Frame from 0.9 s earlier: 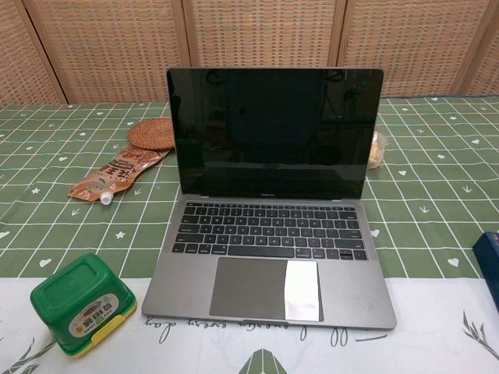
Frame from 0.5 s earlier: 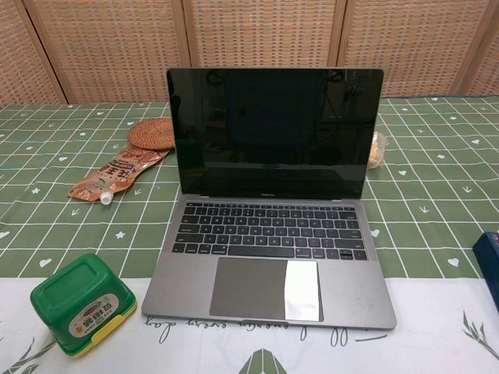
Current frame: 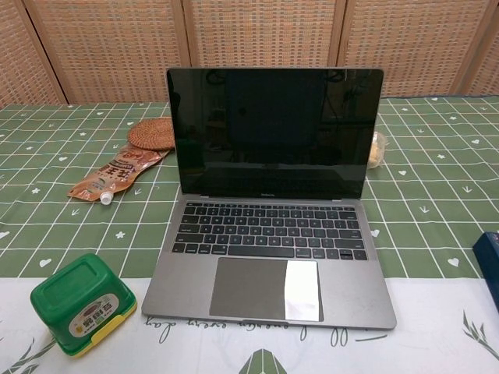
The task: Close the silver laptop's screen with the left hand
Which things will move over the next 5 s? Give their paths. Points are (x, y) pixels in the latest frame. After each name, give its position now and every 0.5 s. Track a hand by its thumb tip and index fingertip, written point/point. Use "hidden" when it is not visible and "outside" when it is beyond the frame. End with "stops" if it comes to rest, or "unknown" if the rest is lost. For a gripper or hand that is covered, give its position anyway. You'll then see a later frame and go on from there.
silver laptop: (271, 200) (271, 200) (271, 200) (271, 200) (271, 200) (271, 202) (274, 216) (272, 247) (271, 261) stops
left robot hand: outside outside (64, 29)/(127, 13) (177, 28)/(226, 24) (232, 40)/(271, 51) (248, 45)/(274, 76) (253, 65)/(277, 110) (232, 129)/(260, 173) (228, 187)/(253, 229) (225, 217)/(248, 255) (217, 225)/(243, 261)

